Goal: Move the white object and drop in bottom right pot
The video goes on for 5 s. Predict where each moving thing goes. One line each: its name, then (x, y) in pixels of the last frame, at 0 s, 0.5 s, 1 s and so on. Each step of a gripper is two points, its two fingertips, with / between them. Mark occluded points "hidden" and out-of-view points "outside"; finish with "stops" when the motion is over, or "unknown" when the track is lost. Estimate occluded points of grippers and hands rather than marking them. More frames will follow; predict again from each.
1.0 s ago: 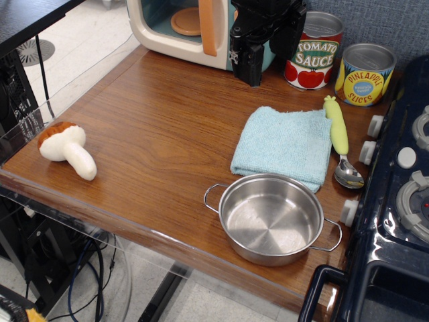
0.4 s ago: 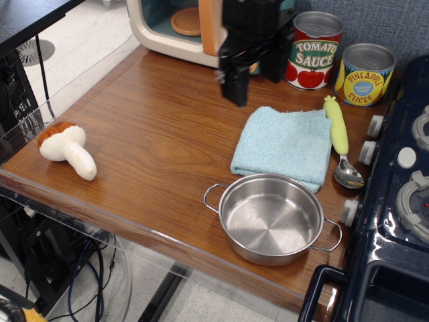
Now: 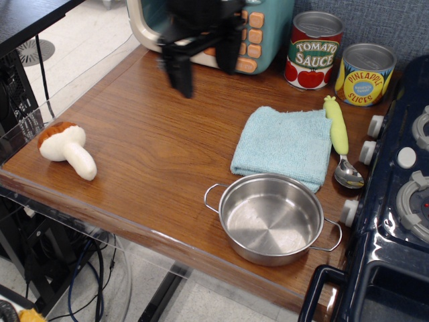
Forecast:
white plush mushroom with brown cap: (68, 149) (68, 149) (68, 149) (68, 149) (69, 148) (63, 137) (96, 115) (182, 142) (259, 184) (266, 208) (264, 219)
black robot gripper: (188, 97)/(228, 74) (99, 128)/(146, 105) (55, 156)/(101, 132) (65, 167)/(100, 147) (76, 174)/(98, 162) (72, 161)/(92, 149) (103, 138)/(123, 126) (185, 164)/(207, 152) (253, 205)/(278, 196) (259, 227)/(293, 219) (252, 235)/(301, 227)

